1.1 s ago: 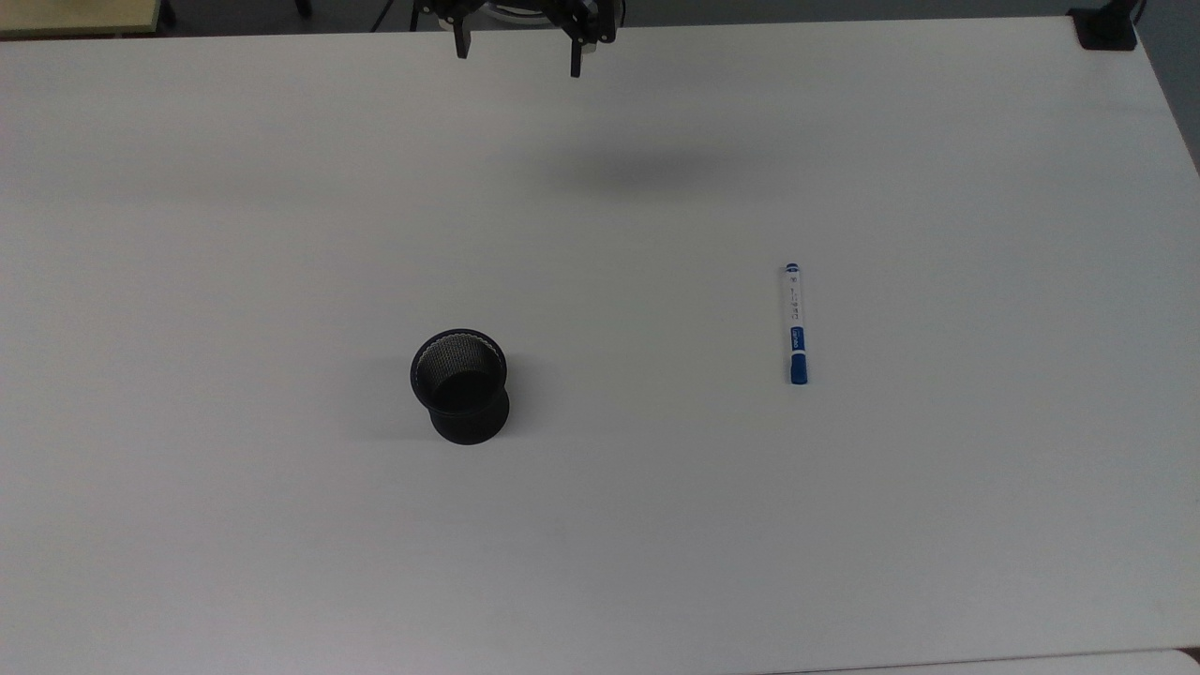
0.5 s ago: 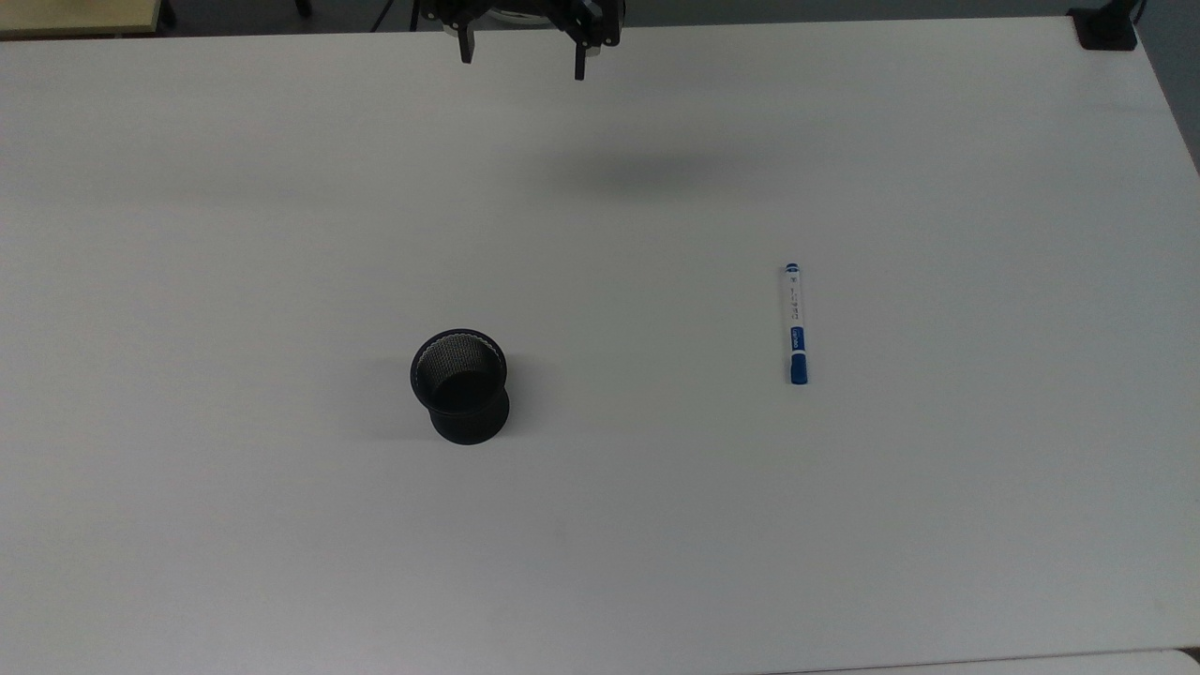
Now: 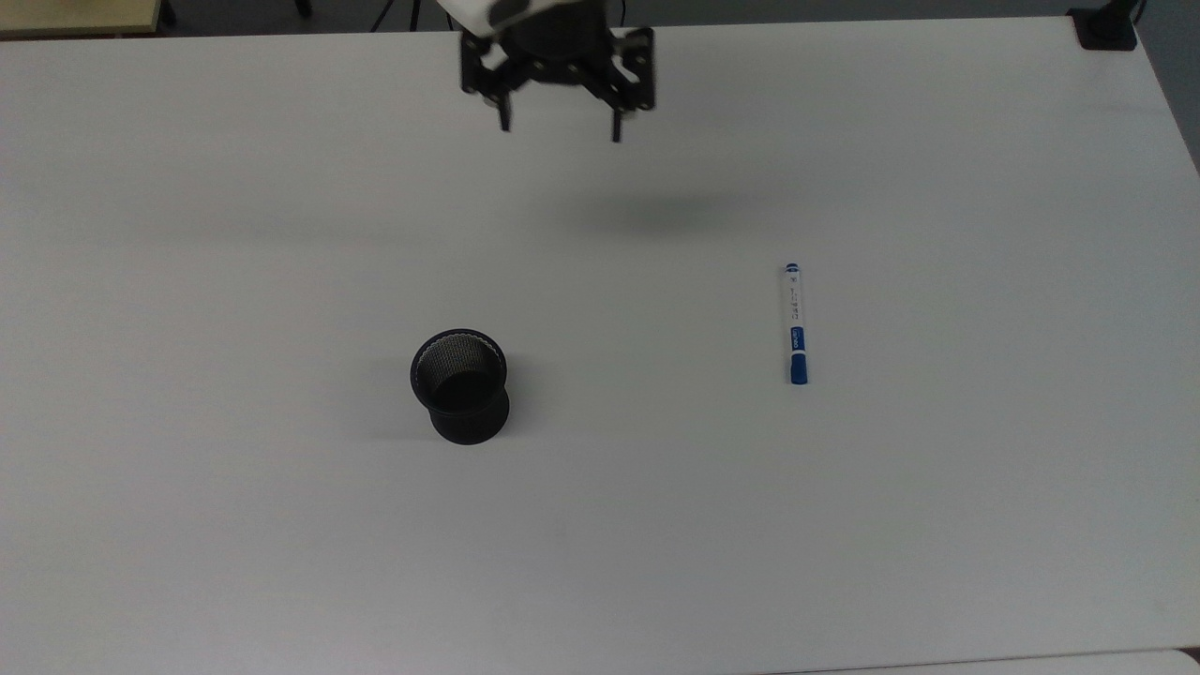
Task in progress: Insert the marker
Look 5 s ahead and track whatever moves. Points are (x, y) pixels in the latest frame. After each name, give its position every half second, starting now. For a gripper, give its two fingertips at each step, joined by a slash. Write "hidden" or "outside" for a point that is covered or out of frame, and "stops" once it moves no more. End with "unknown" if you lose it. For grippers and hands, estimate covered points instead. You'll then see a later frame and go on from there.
blue and white marker: (795, 324) (795, 324) (795, 324) (794, 324) (791, 324) (785, 327) (779, 331) (655, 354) (455, 372) (400, 385) (445, 396)
gripper: (515, 124)/(615, 134) (662, 222)/(757, 233) (744, 293)/(831, 302) (757, 347)/(823, 357) (785, 359)/(800, 361) (768, 358)/(807, 365) (775, 365)/(789, 367) (659, 380)/(676, 386) (401, 391)/(418, 399) (352, 404)/(369, 411) (420, 417)/(437, 423)

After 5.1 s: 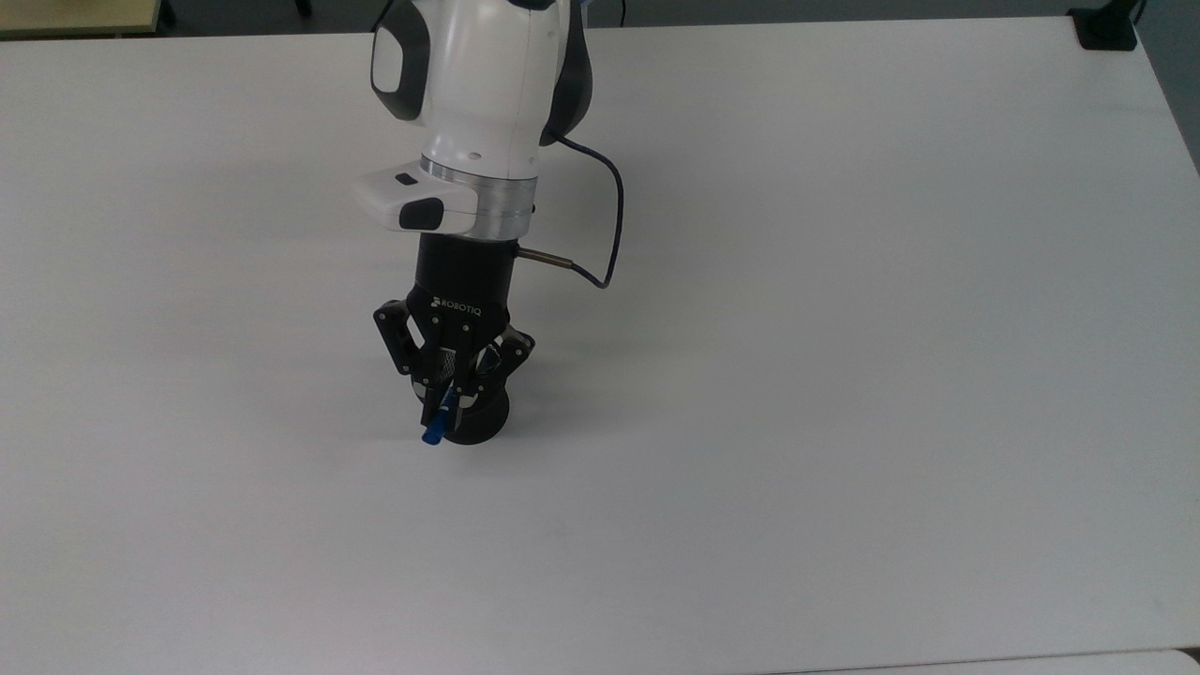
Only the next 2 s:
gripper: (428, 420)/(445, 425) (422, 424)/(461, 434) (404, 419)/(466, 435) (428, 314)/(506, 345) (476, 125)/(579, 144)

